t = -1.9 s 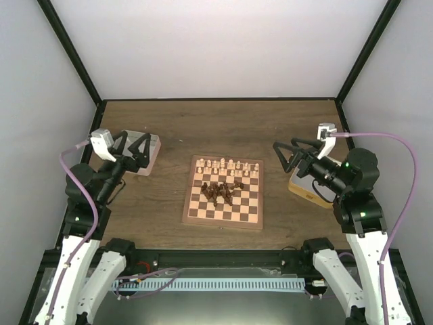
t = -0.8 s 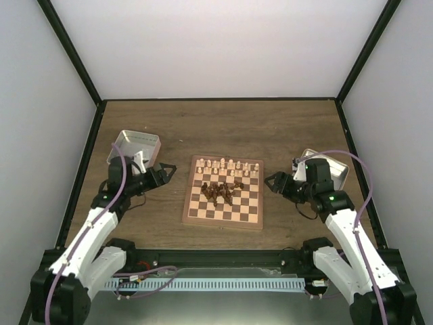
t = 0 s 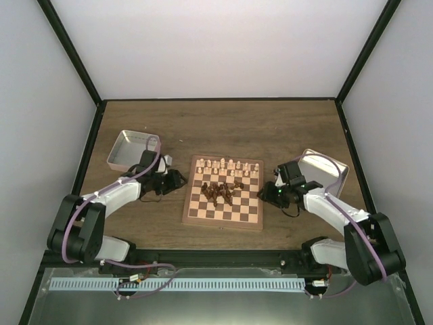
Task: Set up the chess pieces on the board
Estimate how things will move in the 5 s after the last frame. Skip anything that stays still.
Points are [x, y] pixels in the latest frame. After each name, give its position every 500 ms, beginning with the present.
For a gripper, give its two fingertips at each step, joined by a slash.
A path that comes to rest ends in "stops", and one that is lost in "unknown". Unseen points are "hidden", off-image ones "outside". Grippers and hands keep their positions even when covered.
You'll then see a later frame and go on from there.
wooden chessboard: [224, 192] [222, 191] [220, 183] stops
dark brown chess pawn: [241, 186] [239, 184] [237, 176] [237, 176] hidden hidden [235, 173] hidden hidden hidden hidden
dark brown chess pawn: [235, 185] [233, 184] [231, 175] [231, 175] [231, 175] [231, 175] [231, 175] [231, 175] [231, 175] [234, 179] [236, 180]
dark brown chess pawn: [228, 199] [227, 198] [225, 190] stops
left gripper: [180, 173]/[187, 181] [185, 177]/[189, 183] [184, 170]/[187, 175] [175, 156]/[177, 166] [170, 153]/[172, 165] stops
right gripper: [257, 196]/[262, 188] [255, 194]/[259, 188] [253, 187]/[258, 181] [243, 181]/[245, 175] [236, 181]/[236, 173] [234, 181]/[235, 173] [237, 183]/[237, 175] [236, 181]/[236, 174] [234, 179]/[234, 174] [239, 186]/[239, 182] [243, 192]/[243, 188]

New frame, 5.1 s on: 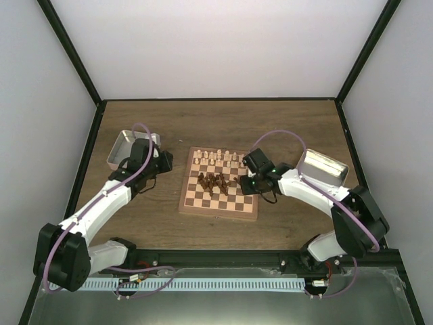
dark brown chess pawn: [237, 180] [237, 181] [237, 181] [238, 181] [238, 183] [239, 184] hidden hidden hidden [238, 194] [237, 195]
right gripper: [244, 193]/[244, 189] [246, 196]/[245, 191] [243, 190]/[242, 184] [239, 184]/[239, 177] [238, 184]/[237, 177] [236, 184]/[236, 178] [236, 186]/[236, 180] [235, 189]/[234, 183] [235, 192]/[234, 185] stops

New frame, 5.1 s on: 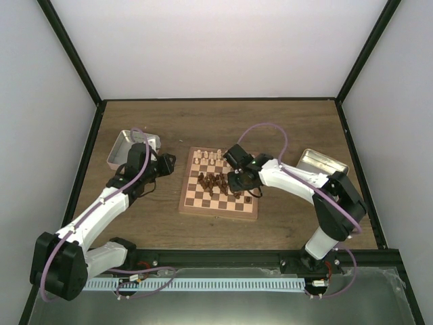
dark brown chess pawn: [237, 195] [236, 196] hidden hidden [219, 173] [217, 175] hidden hidden hidden hidden hidden
left gripper: [175, 157]/[175, 165] [175, 157]/[175, 165] [181, 159]/[181, 164] [188, 163]/[190, 166] [209, 174]/[210, 177] [216, 175]/[217, 178] [218, 174]/[219, 177] [217, 175]/[218, 179] [213, 180]/[214, 184] [211, 184]/[213, 189] [208, 181]/[212, 186]
right gripper: [233, 192]/[231, 186] [229, 196]/[228, 190] [228, 189]/[228, 184] [227, 182]/[227, 178] [220, 172]/[220, 168] [216, 171]/[215, 167] [212, 172]/[212, 168] [209, 174]/[209, 171] [209, 179]/[208, 175] [209, 181]/[209, 177] [212, 182]/[211, 179]

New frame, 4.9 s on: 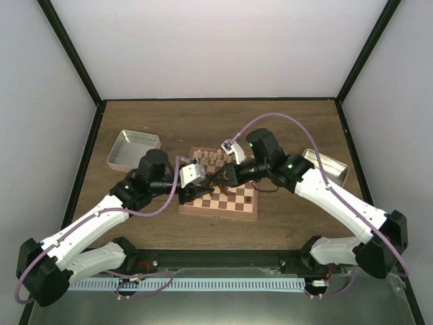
left gripper: [210, 184]/[214, 190] [195, 164]/[198, 165] [178, 152]/[181, 151] [163, 143]/[167, 142] [166, 143]/[169, 142] [166, 143]/[169, 142] [168, 143]/[171, 142] [170, 144]/[173, 142] [171, 144]/[175, 143] stops
right gripper: [208, 181]/[208, 177] [232, 191]/[231, 187] [213, 200]/[211, 196] [192, 204]/[189, 200] [191, 204]/[188, 200] [194, 204]/[190, 199] [208, 204]/[203, 198] [222, 203]/[217, 197] [233, 202]/[228, 196] [229, 199]/[224, 192] [226, 197]/[222, 191]

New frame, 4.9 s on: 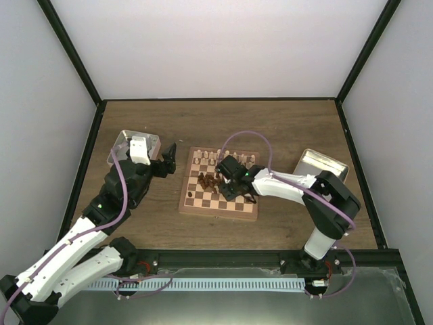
dark brown chess pawn: hidden hidden [224, 184] [215, 178] [209, 177] [210, 168] [204, 161] [201, 160] stops
left gripper: [172, 144]/[175, 144] [186, 155]/[187, 157] [200, 166]/[200, 172] [214, 171]/[212, 178] [214, 170]/[212, 177] [211, 160]/[210, 164] [202, 155]/[203, 159] [200, 153]/[200, 158] [200, 154]/[200, 158] [200, 154]/[200, 158] [194, 156]/[195, 160]
right gripper: [226, 197]/[222, 191] [226, 193]/[223, 188] [225, 189]/[224, 184] [216, 181]/[215, 178] [211, 180]/[210, 176] [211, 172]/[211, 169] [205, 164]/[205, 161] [202, 162]/[202, 159] [200, 162]/[200, 160] [199, 162]/[200, 160] [201, 166]/[202, 163]

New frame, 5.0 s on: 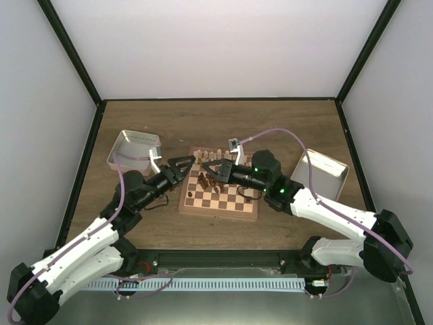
dark brown chess pawn: [200, 162] hidden hidden hidden hidden hidden hidden hidden [199, 194] stops
left gripper: [194, 156]/[195, 160] [155, 147]/[160, 148] [149, 150]/[153, 151] stops
right gripper: [202, 166]/[202, 163] [206, 185]/[206, 181] [198, 198]/[196, 194] [198, 197]/[195, 194] [198, 197]/[195, 194] [198, 197]/[193, 193] [198, 197]/[192, 192] [199, 192]/[193, 187] [200, 184]/[195, 179] [198, 184]/[193, 179] [197, 185]/[192, 180]

